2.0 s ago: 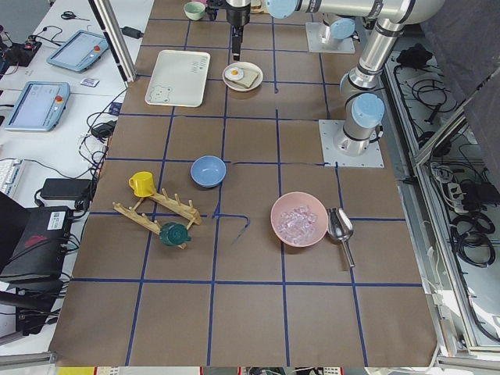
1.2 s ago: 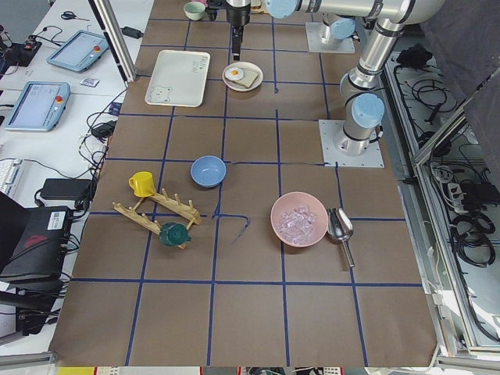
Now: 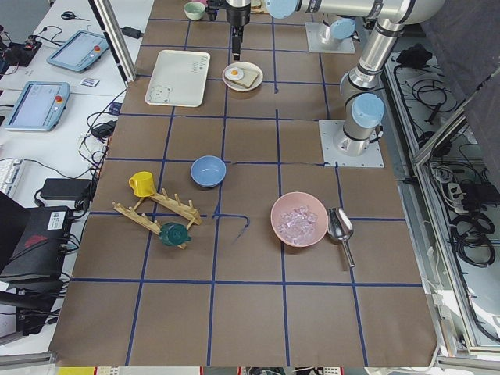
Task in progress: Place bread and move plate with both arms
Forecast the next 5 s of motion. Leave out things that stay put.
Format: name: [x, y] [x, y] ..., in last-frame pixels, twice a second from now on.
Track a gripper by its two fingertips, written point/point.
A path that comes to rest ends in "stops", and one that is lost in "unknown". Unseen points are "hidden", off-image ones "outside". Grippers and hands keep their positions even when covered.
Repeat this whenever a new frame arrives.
robot's right gripper: outside outside outside outside outside outside outside [249, 3]/outside [253, 3]/[254, 1] stops

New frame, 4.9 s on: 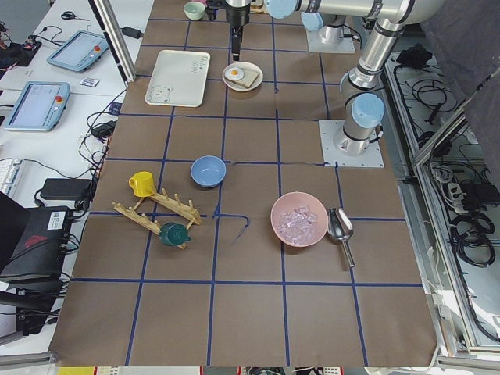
top bread slice: hidden hidden hidden [252, 6] [232, 13] [233, 40] [235, 62] [238, 69] [241, 73] stops
robot's left gripper: [237, 61]/[238, 45] [237, 61]/[238, 45] [236, 61]/[238, 45] [236, 61]/[238, 45] [236, 61]/[238, 45] [237, 61]/[238, 45] [237, 61]/[238, 45] [236, 62]/[238, 46] [236, 63]/[237, 47] [238, 64]/[235, 48] [244, 70]/[237, 54]
robot's right gripper: [254, 2]/outside outside outside outside [232, 5]/[231, 5] [234, 38]/[234, 38] [240, 60]/[240, 60] [245, 66]/[245, 66] [246, 68]/[246, 68] [242, 66]/[243, 64] [229, 51]/[230, 46]

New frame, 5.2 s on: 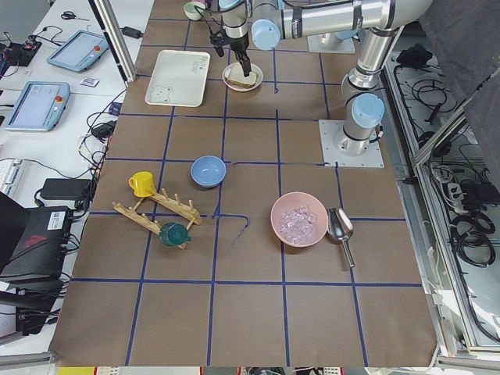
top bread slice: [241, 74] hidden hidden hidden [235, 71] [220, 62] [205, 54] hidden hidden hidden hidden
round cream plate: [242, 76] [242, 76] [242, 76] [241, 75] [236, 73] [221, 64] [205, 56] [193, 64] [181, 74] stops
robot's left gripper: [247, 77]/[239, 61] [250, 93]/[245, 79] [247, 98]/[243, 85] [247, 99]/[243, 89] [246, 89]/[246, 88] [242, 81]/[242, 80] [214, 73]/[214, 72] [192, 83]/[191, 82] [187, 90]/[186, 87] [191, 84]/[186, 73] [216, 65]/[210, 50]
robot's right gripper: [225, 44]/[225, 37] [221, 16]/[218, 6] outside outside outside outside outside outside stops

